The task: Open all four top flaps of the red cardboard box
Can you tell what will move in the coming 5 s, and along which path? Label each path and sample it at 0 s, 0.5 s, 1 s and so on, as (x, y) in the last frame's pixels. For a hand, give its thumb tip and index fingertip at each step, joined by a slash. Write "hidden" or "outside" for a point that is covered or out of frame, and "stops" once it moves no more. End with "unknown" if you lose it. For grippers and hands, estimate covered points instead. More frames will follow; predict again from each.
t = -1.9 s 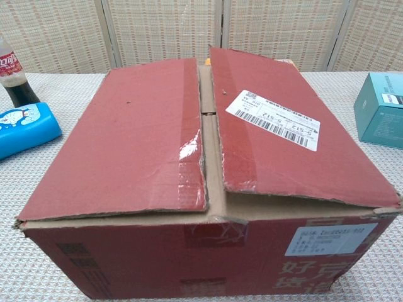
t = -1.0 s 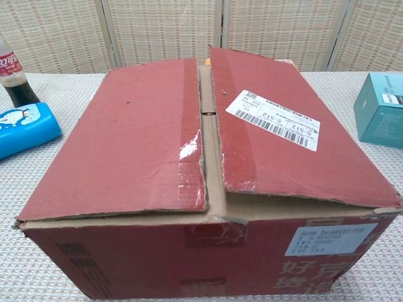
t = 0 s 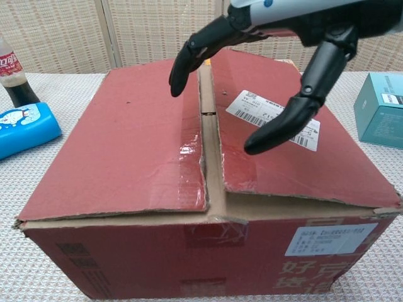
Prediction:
red cardboard box: (207, 176) (207, 176) (207, 176) (210, 172) (219, 166) (213, 175) (208, 178) (208, 178) (208, 178) (206, 177) (200, 173)
left robot hand: outside outside outside outside outside (28, 82)/(83, 12) (112, 91)/(180, 61) (172, 121)/(226, 100) (189, 142)/(225, 120) (169, 84)/(188, 87) (115, 29)/(131, 44)
right robot hand: (247, 149)/(175, 94) (229, 172)/(187, 132) (253, 146)/(233, 114) (328, 62)/(300, 48) outside outside outside outside outside outside outside

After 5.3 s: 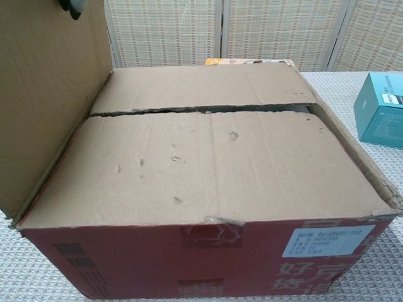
red cardboard box: (191, 166) (194, 171) (200, 176) (204, 179) (204, 179) (204, 175) (204, 167) (204, 160) (204, 166) (204, 179) (204, 179)
left robot hand: (54, 0)/(79, 10) outside outside (0, 84)/(27, 14) (0, 88)/(24, 19) (0, 87)/(21, 17) (0, 79)/(14, 9) (0, 79)/(15, 9) (0, 89)/(14, 20) (0, 93)/(17, 25) (0, 101)/(15, 33)
right robot hand: outside outside outside (357, 106)/(291, 22) (289, 114)/(234, 34) (265, 90)/(224, 28) (272, 35)/(248, 0) (288, 3)/(271, 0) outside (348, 34)/(311, 10) (329, 74)/(276, 63)

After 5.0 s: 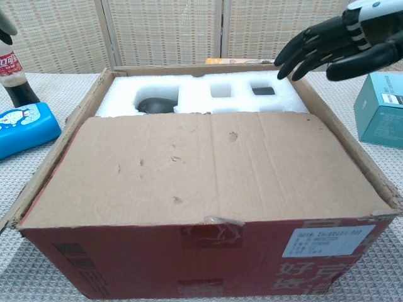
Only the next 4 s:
red cardboard box: (204, 179) (204, 179) (204, 179) (204, 177) (204, 164) (203, 152) (203, 150) (203, 168) (203, 186)
left robot hand: (0, 101)/(15, 33) (0, 106)/(11, 39) (0, 106)/(9, 39) (0, 105)/(8, 37) (0, 102)/(12, 33) outside outside (0, 85)/(4, 14) (0, 87)/(8, 17)
right robot hand: (329, 74)/(276, 63) (299, 110)/(252, 95) (298, 102)/(247, 93) (306, 86)/(248, 75) (336, 70)/(261, 18) outside outside outside outside

